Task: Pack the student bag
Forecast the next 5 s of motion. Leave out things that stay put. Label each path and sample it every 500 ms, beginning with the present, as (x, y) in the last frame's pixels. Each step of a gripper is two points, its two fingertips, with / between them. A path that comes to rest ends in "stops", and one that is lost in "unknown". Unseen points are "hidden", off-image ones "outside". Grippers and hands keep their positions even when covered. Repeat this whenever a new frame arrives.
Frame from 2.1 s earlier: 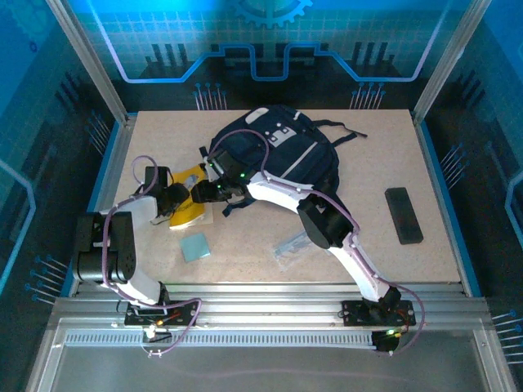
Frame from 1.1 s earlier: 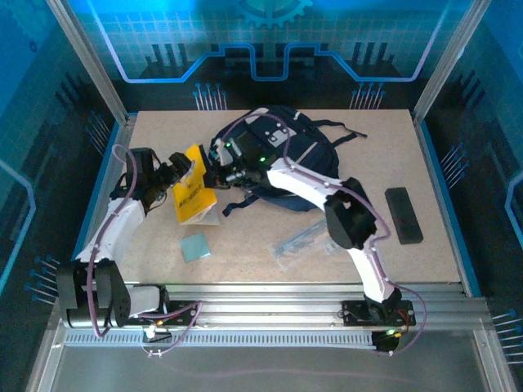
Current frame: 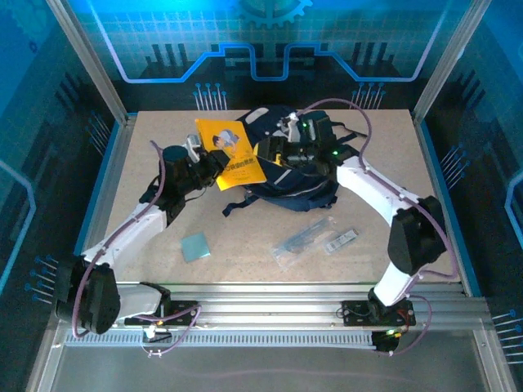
yellow book: (231, 154) (249, 139) (254, 135) (269, 133) (339, 138) (381, 173) (357, 172) (333, 171) (314, 170) hidden hidden
robot's left gripper: (228, 158)/(229, 155) (247, 141)/(248, 138) (255, 140)/(256, 138) (254, 149)/(262, 133) (276, 140)/(295, 133) (299, 162)/(319, 170) (302, 171)/(302, 171) (290, 145)/(291, 145) (294, 142)/(295, 142) (295, 138)/(296, 137) (296, 135)/(297, 134)
robot's right gripper: (255, 152)/(265, 157) (260, 174)/(279, 185) (259, 154)/(269, 165) (275, 150)/(276, 151) (363, 152)/(364, 153) (389, 184)/(390, 186) (385, 183)/(386, 185) (381, 182)/(382, 183) (317, 179)/(318, 180) (278, 158)/(279, 160) (305, 156)/(319, 167)

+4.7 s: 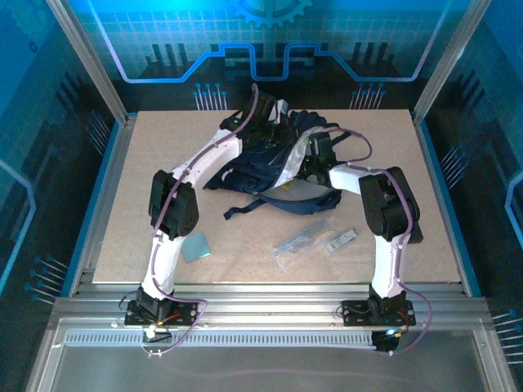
navy blue backpack: (275, 160) (280, 161) (280, 159) (279, 159) (280, 157) (282, 157) (281, 156) (280, 156) (279, 154) (286, 151) (275, 154)
robot's left gripper: (295, 137)/(295, 137) (291, 133)/(305, 127) (254, 170)/(271, 160) (234, 194)/(246, 180) (245, 184)/(245, 183) (251, 180)/(251, 180) (250, 178)/(250, 178) (246, 178)/(246, 178) (245, 171)/(245, 171) (245, 156)/(247, 154) (223, 171)/(235, 156)
robot's right gripper: (277, 157)/(284, 165) (322, 159)/(340, 169) (308, 194)/(328, 200) (289, 199)/(309, 205) (277, 208)/(291, 210) (256, 202)/(269, 203) (260, 193)/(271, 193) (265, 196)/(265, 196) (297, 207)/(297, 207) (314, 197)/(314, 197) (255, 190)/(255, 190)

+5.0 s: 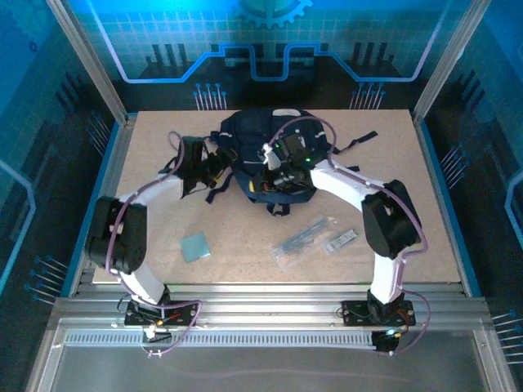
navy blue backpack: (274, 154) (269, 155) (277, 154) (278, 153) (274, 153) (265, 150) (256, 148) (254, 148) (252, 151) (252, 160) (252, 159)
robot's left gripper: (223, 173)/(234, 158) (227, 187)/(232, 170) (243, 174)/(243, 173) (242, 172)/(242, 171) (232, 166)/(232, 165) (207, 172)/(218, 151) (217, 184)/(224, 167) (218, 172)/(219, 170) (217, 173)/(218, 171) (200, 186)/(217, 166) (223, 186)/(242, 170)
robot's right gripper: (252, 189)/(252, 189) (237, 190)/(237, 190) (246, 192)/(246, 192) (290, 205)/(291, 205) (311, 192)/(311, 192) (259, 173)/(259, 173) (241, 183)/(242, 183) (278, 191)/(278, 190) (298, 181)/(300, 180) (302, 189)/(321, 186) (277, 173)/(290, 173)

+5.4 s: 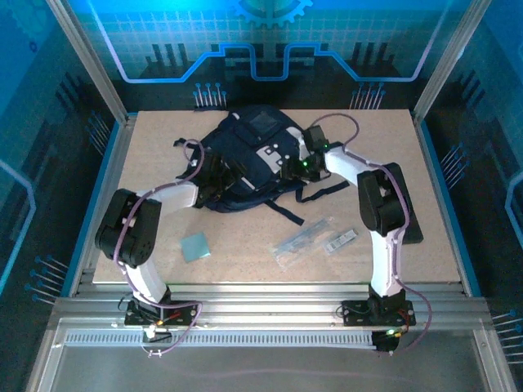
navy blue backpack: (253, 158) (271, 156) (275, 156) (275, 156) (275, 156) (270, 154) stops
robot's left gripper: (221, 188)/(240, 172) (233, 169)/(250, 154) (233, 169)/(250, 155) (233, 168)/(249, 153) (234, 168)/(251, 155) (250, 173)/(272, 170) (264, 171)/(282, 174) (276, 185)/(285, 187) (275, 185)/(281, 187) (278, 187)/(279, 187) (270, 189)/(270, 189)
robot's right gripper: (285, 176)/(299, 178) (288, 190)/(304, 192) (268, 180)/(282, 180) (263, 191)/(277, 190) (295, 175)/(310, 179) (313, 175)/(326, 185) (320, 170)/(320, 170) (319, 170)/(319, 170) (319, 169)/(319, 170) (319, 169)/(319, 170) (323, 168)/(323, 169)

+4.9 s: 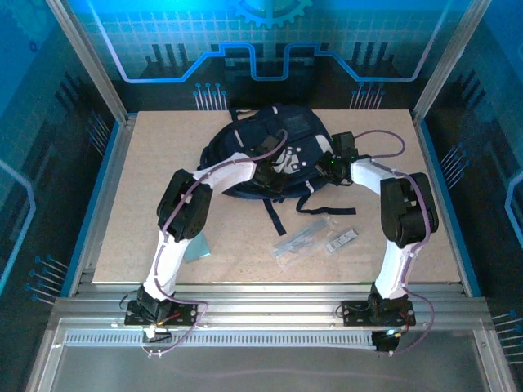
navy blue backpack: (267, 153) (273, 152) (282, 152) (285, 153) (289, 154) (290, 155) (288, 160) (288, 162) (284, 162) (287, 162) (290, 161)
robot's left gripper: (276, 187)/(277, 187) (255, 191)/(256, 191) (278, 177)/(279, 177) (289, 181)/(290, 181) (272, 187)/(272, 187) (253, 180)/(253, 180) (287, 188)/(287, 188) (298, 184)/(299, 184) (283, 194)/(283, 194) (250, 186)/(251, 186) (290, 183)/(290, 183)
robot's right gripper: (320, 169)/(321, 170) (325, 164)/(325, 164) (328, 154)/(339, 166) (296, 167)/(303, 180) (300, 176)/(300, 177) (313, 169)/(313, 169) (327, 146)/(340, 158) (321, 171)/(330, 183) (319, 176)/(319, 176) (321, 169)/(322, 169) (318, 156)/(332, 172)

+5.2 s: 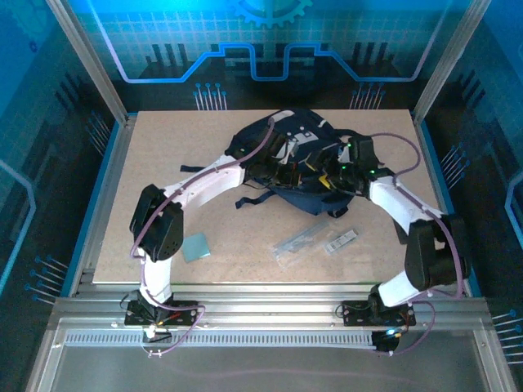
robot's left gripper: (297, 182)/(297, 182) (275, 196)/(277, 196) (288, 197)/(301, 197) (291, 196)/(303, 195) (287, 197)/(300, 197) (278, 199)/(292, 199) (276, 188)/(288, 190) (282, 181)/(295, 187) (290, 178)/(290, 178) (265, 174)/(266, 174) (233, 168)/(248, 168)
robot's right gripper: (307, 163)/(319, 177) (305, 174)/(306, 174) (304, 174)/(305, 175) (304, 174)/(305, 174) (304, 173)/(305, 174) (304, 171)/(305, 172) (304, 170)/(305, 171) (303, 158)/(304, 159) (304, 154)/(304, 155) (308, 157)/(308, 158) (301, 152)/(301, 152)

